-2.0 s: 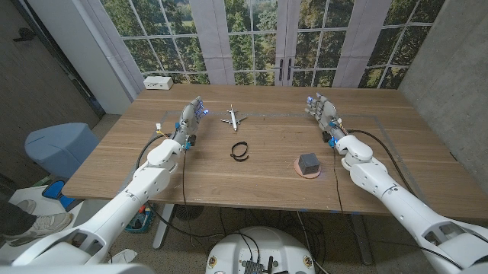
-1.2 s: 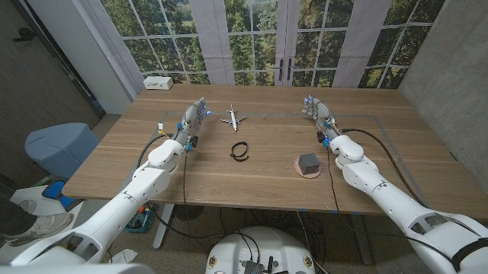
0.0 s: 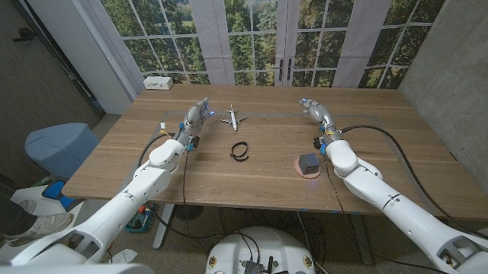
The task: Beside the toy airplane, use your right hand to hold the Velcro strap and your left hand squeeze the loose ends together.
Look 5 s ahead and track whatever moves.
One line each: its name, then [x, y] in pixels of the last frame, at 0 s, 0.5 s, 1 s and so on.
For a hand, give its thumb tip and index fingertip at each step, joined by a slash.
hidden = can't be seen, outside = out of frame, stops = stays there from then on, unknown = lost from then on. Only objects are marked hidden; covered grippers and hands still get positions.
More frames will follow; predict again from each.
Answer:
right robot hand: [302, 106]/[302, 99] [299, 106]/[300, 100] [294, 108]/[296, 101] [289, 111]/[291, 102] [284, 115]/[285, 104] [278, 119]/[281, 108] [273, 123]/[275, 111] [267, 127]/[269, 115] [262, 131]/[265, 118] [259, 134]/[262, 122] [255, 137]/[258, 125]

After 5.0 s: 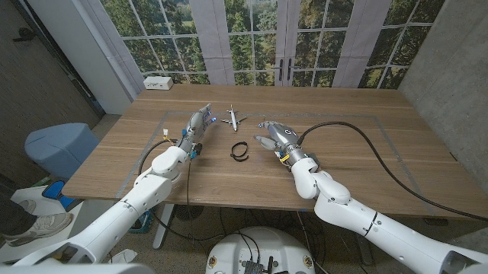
right robot hand: [255, 137]/[258, 125] [252, 140]/[255, 129] [248, 143]/[252, 131] [245, 145]/[249, 132] [243, 146]/[247, 133] [240, 147]/[244, 135] [240, 150]/[242, 137] [241, 149]/[244, 140] [243, 145]/[245, 140] [245, 144]/[246, 139] [247, 143]/[247, 138]

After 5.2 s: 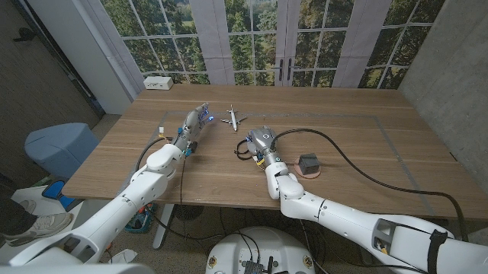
black Velcro strap: [244, 149] [249, 142] [253, 135] [255, 130] [255, 128] [252, 126] [250, 124] [248, 123] [246, 123] stops
left robot hand: [197, 111]/[208, 104] [201, 111]/[211, 105] [208, 113]/[219, 108] [213, 113]/[223, 110] [219, 112]/[229, 111] [224, 111]/[235, 112] [229, 112]/[240, 113] [234, 114]/[243, 116] [236, 116]/[246, 118] stops
right robot hand: [248, 143]/[248, 138] [254, 136]/[253, 130] [258, 129]/[257, 123] [260, 124]/[259, 118] [260, 122]/[259, 116] [258, 120]/[258, 114] [256, 118]/[256, 112] [254, 117]/[253, 110] [252, 116]/[250, 110] stops

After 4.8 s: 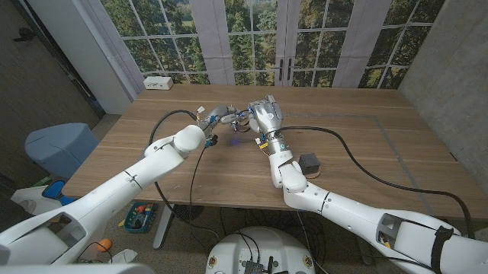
black Velcro strap: [243, 121] [242, 121] [244, 120] [244, 118] [244, 113] [244, 110] [247, 107] [248, 107] [249, 107] [250, 105] [257, 102]
left robot hand: [239, 116]/[246, 118] [240, 115]/[246, 118] [241, 113]/[247, 117] [239, 111]/[246, 115] [239, 107]/[245, 110] [240, 104]/[245, 107] [243, 102]/[249, 103] [244, 102]/[249, 103] [245, 102]/[250, 103] [243, 100]/[248, 101] [247, 98]/[249, 98]
right robot hand: [250, 116]/[249, 109] [251, 116]/[249, 109] [250, 115]/[251, 101] [249, 116]/[256, 101] [249, 117]/[256, 107] [248, 115]/[255, 110] [251, 115]/[254, 110] [252, 113]/[256, 108] [252, 111]/[258, 106] [255, 112]/[259, 108] [264, 109]/[268, 105]

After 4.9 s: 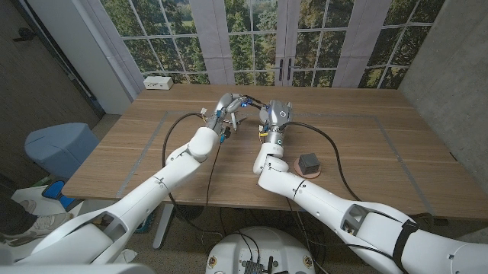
black Velcro strap: [255, 103] [265, 98] [262, 96] [273, 95] [280, 102] [281, 101] [281, 102] [282, 108] [282, 114] [279, 120] [270, 124]
left robot hand: [244, 99]/[247, 100] [260, 95]/[255, 91] [246, 102]/[240, 98] [237, 106]/[230, 100] [235, 101]/[226, 97] [236, 95]/[228, 90] [236, 91]/[231, 86] [236, 90]/[233, 85] [235, 89]/[235, 83] stops
right robot hand: [262, 109]/[266, 105] [271, 107]/[275, 103] [278, 103]/[282, 98] [282, 102]/[287, 96] [283, 101]/[287, 96] [283, 101]/[287, 96] [284, 103]/[289, 97] [283, 107]/[289, 100] [281, 111]/[289, 104] [277, 115]/[289, 104] [270, 118]/[288, 101]

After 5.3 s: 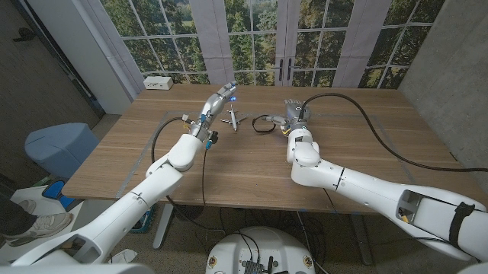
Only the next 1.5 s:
black Velcro strap: [264, 124] [254, 129] stops
right robot hand: [266, 119]/[286, 101] [265, 118]/[275, 109] [270, 112]/[266, 110] [275, 104]/[270, 100]

